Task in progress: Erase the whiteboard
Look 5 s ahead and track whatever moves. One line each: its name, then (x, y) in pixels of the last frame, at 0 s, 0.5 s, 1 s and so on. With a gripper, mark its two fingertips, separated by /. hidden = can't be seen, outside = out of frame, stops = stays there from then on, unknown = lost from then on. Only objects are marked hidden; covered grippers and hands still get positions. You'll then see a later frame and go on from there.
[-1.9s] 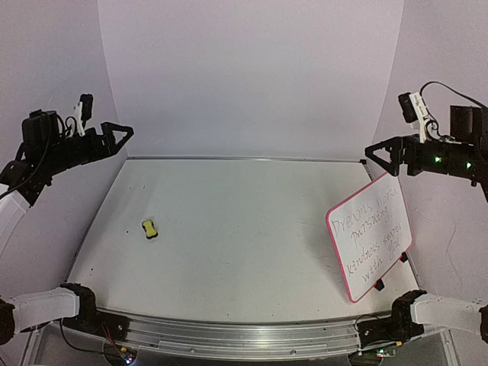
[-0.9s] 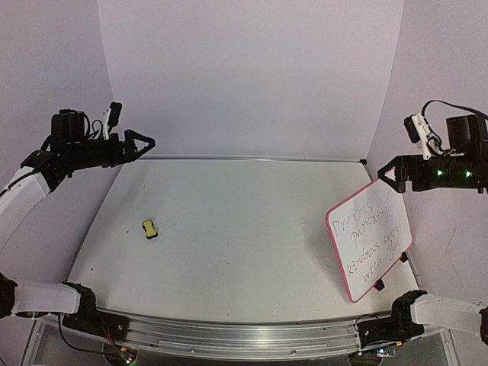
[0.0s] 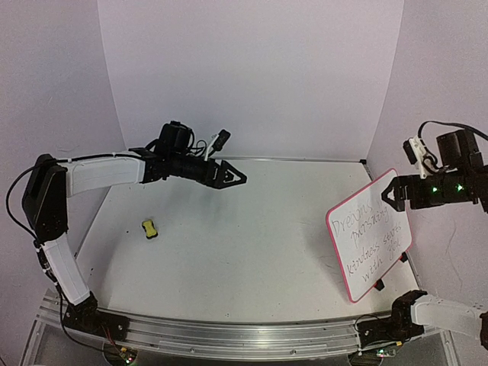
left gripper: (246, 180)/(246, 178) (285, 171)/(284, 169) (314, 176)/(313, 173) (339, 183)/(337, 180) (343, 195)/(342, 192) (345, 202)/(344, 199) (346, 213)/(344, 208) (346, 214)/(344, 210) (346, 204)/(342, 200) stops
right gripper: (383, 197)/(382, 194) (396, 196)/(393, 192) (397, 192)/(395, 188) (396, 183)/(393, 179) (397, 171)/(395, 166) (399, 170)/(396, 166) (398, 182)/(395, 178) (397, 189)/(394, 185) stops

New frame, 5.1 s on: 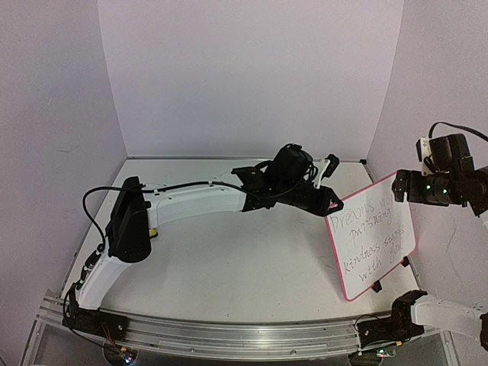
pink-framed whiteboard: (371, 234) (371, 234) (359, 228) (341, 220) (310, 207) (289, 199) (285, 199) (280, 199) (266, 200) (252, 200) (244, 198)
left gripper: (343, 206)/(340, 201) (342, 206)/(339, 201) (329, 203)/(327, 199) (310, 197)/(308, 193) (277, 187)/(275, 183) (253, 179)/(252, 176) (244, 171)/(243, 167) (231, 159)/(230, 156) (213, 161)/(211, 157) (195, 162)/(192, 159) (182, 165)/(178, 161)
right gripper: (395, 190)/(392, 185) (396, 190)/(393, 185) (394, 200)/(391, 194) (386, 210)/(383, 201) (368, 218)/(362, 208) (350, 225)/(342, 214) (333, 229)/(325, 219) (325, 230)/(317, 221) (313, 235)/(306, 224) (302, 240)/(296, 228) (289, 243)/(285, 232)

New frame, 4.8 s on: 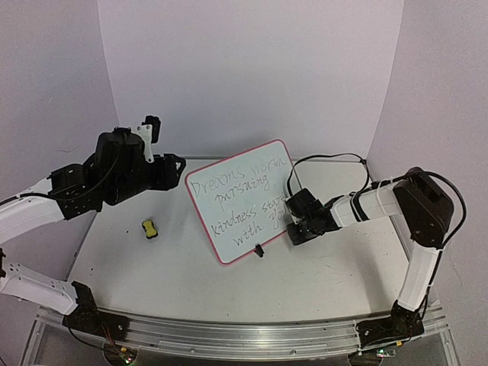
pink-framed whiteboard: (244, 201) (244, 192) (244, 186) stops
left gripper: (185, 163)/(181, 159) (176, 168)/(173, 165) (173, 173)/(169, 169) (174, 182)/(170, 179) (168, 184)/(165, 181) (143, 178)/(140, 175) (135, 178)/(131, 175) (143, 182)/(138, 178) (145, 196)/(139, 180) (160, 219)/(147, 221) (161, 226)/(143, 230)
right gripper: (295, 242)/(289, 230) (277, 245)/(278, 234) (264, 247)/(270, 237) (263, 251)/(268, 241) (241, 259)/(238, 249) (168, 258)/(159, 239) (152, 258)/(144, 241) (160, 246)/(154, 230) (167, 278)/(157, 260) (179, 281)/(167, 262) (179, 289)/(165, 267)

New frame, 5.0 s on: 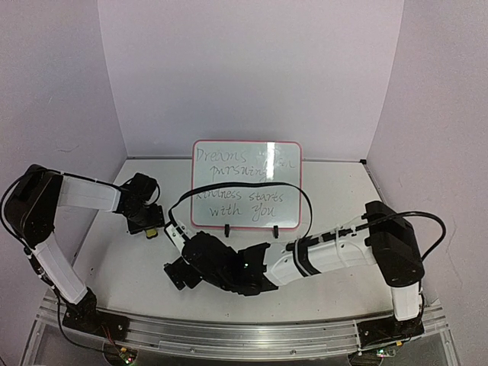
yellow eraser: (150, 229) (152, 229) (162, 233) (201, 248) (225, 256) (235, 256) (246, 259) stops
left gripper: (162, 226)/(143, 230) (159, 227)/(145, 230) (169, 232)/(156, 235) (211, 245)/(195, 247) (231, 246)/(224, 240) (233, 253)/(235, 238) (246, 270)/(250, 258) (213, 226)/(209, 222) (193, 231)/(189, 226) (175, 236)/(172, 230) (176, 236)/(173, 231)
right gripper: (179, 289)/(165, 267) (180, 288)/(165, 266) (186, 278)/(169, 251) (225, 266)/(212, 238) (253, 257)/(243, 227) (257, 249)/(248, 219) (265, 231)/(257, 202) (250, 254)/(236, 237) (250, 259)/(237, 247) (250, 264)/(238, 255) (248, 266)/(241, 255)

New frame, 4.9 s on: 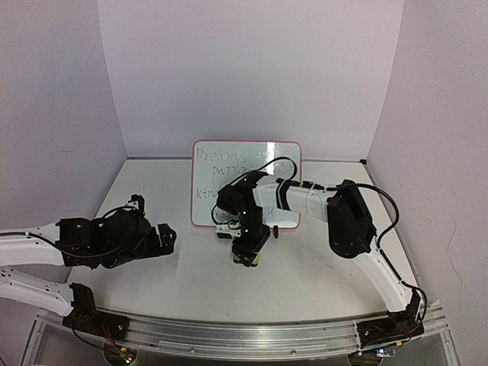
pink-framed whiteboard: (246, 185) (246, 185) (246, 185) (246, 185) (246, 185) (246, 185) (246, 185) (246, 185) (247, 185) (249, 187) (253, 192)
yellow eraser: (246, 259) (245, 259) (244, 260) (248, 243) (270, 211) (294, 199) (304, 192) (308, 188) (306, 187) (304, 186) (303, 184)
left gripper: (176, 236)/(173, 231) (176, 238)/(173, 233) (175, 240)/(172, 235) (174, 220)/(171, 215) (194, 195)/(191, 191) (227, 210)/(226, 205) (233, 231)/(235, 219) (234, 241)/(237, 227) (230, 240)/(233, 230) (230, 241)/(234, 235) (233, 247)/(240, 243)
right gripper: (249, 266)/(241, 255) (247, 267)/(240, 256) (246, 267)/(239, 256) (252, 252)/(243, 238) (274, 224)/(262, 206) (296, 213)/(286, 195) (303, 206)/(295, 188) (306, 202)/(299, 184) (305, 201)/(298, 183) (303, 199)/(296, 182) (302, 197)/(295, 180)

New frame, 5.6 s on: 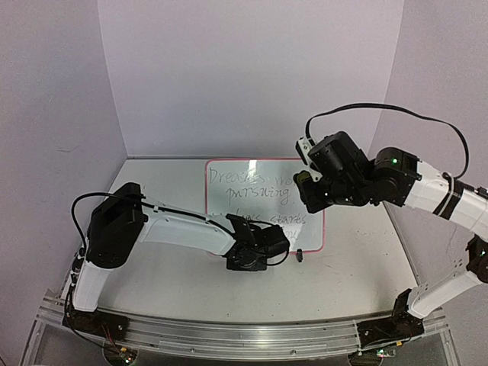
pink-framed whiteboard: (265, 207) (265, 207) (265, 207) (265, 207) (265, 207) (265, 207) (267, 208) (269, 209) (271, 210) (274, 213) (275, 214)
yellow eraser: (303, 180) (292, 175) (281, 170) (272, 171) (268, 170) (263, 169) (249, 168) (233, 168) (217, 168) (218, 176) (220, 181)
left gripper: (244, 264)/(251, 261) (229, 232)/(230, 228) (213, 200)/(210, 196) (199, 179)/(197, 176) (204, 186)/(202, 183) (209, 192)/(208, 189) (212, 199)/(211, 196) (216, 205)/(215, 202) (220, 212)/(218, 209) (225, 219)/(223, 216) (228, 224)/(226, 221)
right gripper: (302, 192)/(295, 176) (291, 187)/(284, 171) (280, 182)/(272, 167) (270, 183)/(263, 167) (266, 182)/(258, 166) (263, 182)/(254, 166) (248, 181)/(241, 165) (232, 181)/(225, 164) (216, 181)/(210, 163) (218, 188)/(212, 171) (220, 193)/(213, 176)

